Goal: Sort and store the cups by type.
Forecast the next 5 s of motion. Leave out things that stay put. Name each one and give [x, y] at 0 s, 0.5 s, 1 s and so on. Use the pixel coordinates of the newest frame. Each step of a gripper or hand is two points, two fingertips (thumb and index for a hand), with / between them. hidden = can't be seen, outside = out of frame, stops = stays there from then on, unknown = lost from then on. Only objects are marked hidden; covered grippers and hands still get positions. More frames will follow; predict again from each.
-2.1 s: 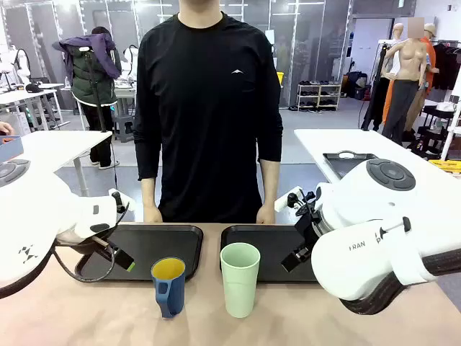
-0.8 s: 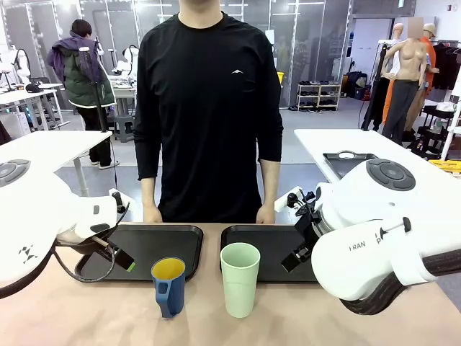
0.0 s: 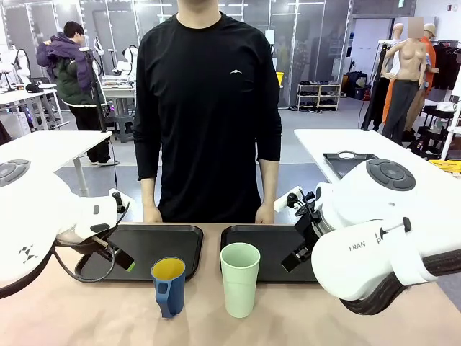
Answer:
hand on the left: [161, 226]/[156, 234] [162, 226]/[156, 234] [161, 226]/[156, 234] [161, 226]/[155, 234] [160, 226]/[154, 234] [158, 226]/[153, 234] [158, 225]/[152, 233] [157, 225]/[151, 233] [158, 224]/[152, 232] [154, 223]/[149, 231] [146, 223]/[141, 231]
hand on the right: [256, 226]/[263, 234] [256, 226]/[263, 234] [256, 226]/[262, 234] [255, 226]/[261, 234] [253, 226]/[259, 234] [250, 225]/[256, 234] [248, 225]/[254, 233] [247, 224]/[254, 233] [250, 148]/[259, 151] [242, 98]/[256, 103] [222, 193]/[239, 215]
robot's left gripper: [130, 267]/[108, 251] [131, 261]/[108, 245] [133, 224]/[105, 208] [131, 226]/[103, 207] [101, 219]/[72, 205] [73, 229]/[43, 221] [77, 239]/[47, 232] stops
robot's right gripper: [311, 248]/[287, 266] [321, 244]/[294, 261] [332, 217]/[295, 234] [333, 206]/[296, 226] [357, 197]/[322, 216] [383, 227]/[350, 237] [382, 241]/[350, 249] stops

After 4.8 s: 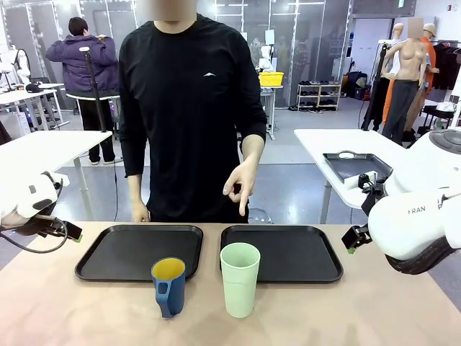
hand on the left: [148, 223]/[143, 231] [143, 223]/[138, 231] [152, 223]/[147, 231] [159, 224]/[153, 232] stops
robot's right gripper: [382, 241]/[350, 249] [382, 241]/[350, 249] [382, 241]/[350, 249] [377, 236]/[354, 257] [364, 236]/[367, 268] [361, 239]/[370, 273] [357, 244]/[366, 276] [331, 256]/[340, 288] [307, 245]/[314, 280] [302, 250]/[312, 280] [303, 250]/[314, 280]

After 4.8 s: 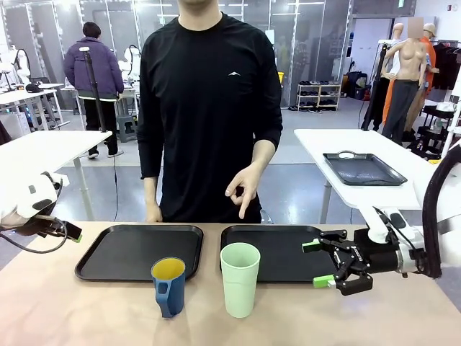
light green tumbler: [240, 279] [240, 279] [240, 279] [240, 279] [240, 279] [237, 278] [234, 277] [234, 277] [233, 277] [233, 276] [234, 269]
hand on the right: [227, 195]/[241, 218] [225, 195]/[239, 219] [223, 196]/[238, 219] [222, 196]/[236, 220] [221, 196]/[235, 220] [221, 197]/[234, 220] [220, 198]/[234, 221] [220, 199]/[235, 222] [221, 198]/[233, 216] [238, 205]/[245, 215] [260, 221]/[265, 230]
robot's right gripper: [303, 250]/[313, 281] [302, 250]/[313, 280] [285, 254]/[296, 281] [264, 259]/[275, 286] [251, 262]/[258, 288] [242, 265]/[248, 290] [234, 268]/[240, 293] [224, 274]/[231, 298] [222, 280]/[225, 296] [222, 277]/[228, 299] [223, 267]/[230, 288]

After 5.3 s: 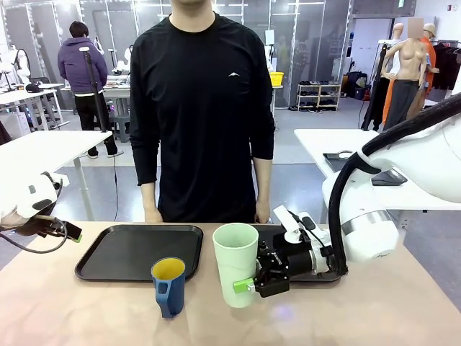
light green tumbler: [236, 264] [237, 266] [237, 266] [237, 266] [237, 266] [251, 249] [269, 228] [277, 218] [285, 209] [282, 220] [281, 228]
hand on the left: [163, 228]/[158, 236] [161, 228]/[156, 236] [161, 227]/[156, 235] [160, 226]/[155, 234] [150, 226]/[145, 234] [150, 227]/[145, 235] [153, 228]/[148, 236] [157, 228]/[152, 236] [160, 228]/[155, 236] stops
hand on the right: [256, 222]/[261, 231] [254, 222]/[259, 231] [242, 205]/[250, 213] [238, 161]/[257, 177] [229, 181]/[244, 204] [228, 187]/[241, 211] [228, 188]/[241, 213] [229, 189]/[242, 214] [230, 190]/[243, 216] stops
robot's right gripper: [225, 265]/[233, 287] [226, 267]/[234, 289] [226, 267]/[234, 289] [226, 267]/[234, 289] [226, 267]/[234, 289] [227, 265]/[235, 287] [258, 231]/[262, 249] [272, 212]/[273, 226] [277, 210]/[277, 223] [275, 220]/[275, 233] [274, 228]/[272, 241]

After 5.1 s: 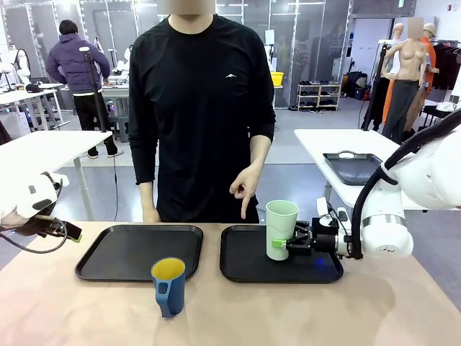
hand on the left: [161, 228]/[156, 236] [161, 229]/[156, 237] [161, 229]/[156, 237] [162, 229]/[157, 237] [163, 228]/[158, 236] [164, 227]/[159, 235] [165, 226]/[160, 234] [165, 226]/[160, 234] [165, 226]/[160, 234] [165, 226]/[160, 234] [163, 218]/[158, 223]
hand on the right: [231, 192]/[243, 218] [242, 203]/[252, 223] [253, 214]/[261, 227] [259, 220]/[265, 229] [259, 221]/[265, 230] stops
robot's right gripper: [274, 229]/[272, 242] [276, 230]/[273, 244] [278, 230]/[275, 245] [282, 233]/[280, 247] [300, 236]/[298, 250] [316, 236]/[313, 249] [316, 236]/[313, 249] [316, 236]/[313, 249] [316, 236]/[313, 249] [322, 237]/[319, 253] [354, 248]/[351, 273]

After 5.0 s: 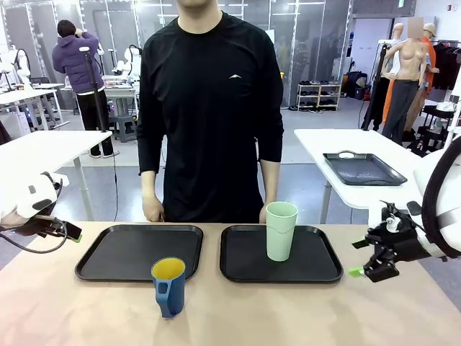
hand on the left: [163, 218]/[158, 223] [161, 160]/[151, 158] [170, 153]/[158, 158] [177, 183]/[164, 204] [184, 201]/[168, 232] [188, 200]/[169, 230] [189, 199]/[169, 229] [189, 200]/[168, 229] [192, 201]/[171, 231] stops
hand on the right: [261, 223]/[267, 232] [260, 223]/[266, 231] [255, 220]/[261, 226] [249, 216]/[254, 219] [248, 216]/[254, 218] [257, 221]/[262, 225] [262, 222]/[268, 229] stops
robot's left gripper: [78, 239]/[49, 233] [78, 239]/[49, 233] [78, 239]/[49, 233] [78, 239]/[49, 233] [78, 240]/[49, 233] [64, 261]/[50, 238] [66, 278]/[73, 248] [65, 279]/[73, 249] [81, 288]/[89, 257] [105, 302]/[114, 271] [119, 313]/[129, 281]
robot's right gripper: [354, 248]/[351, 273] [363, 252]/[360, 280] stops

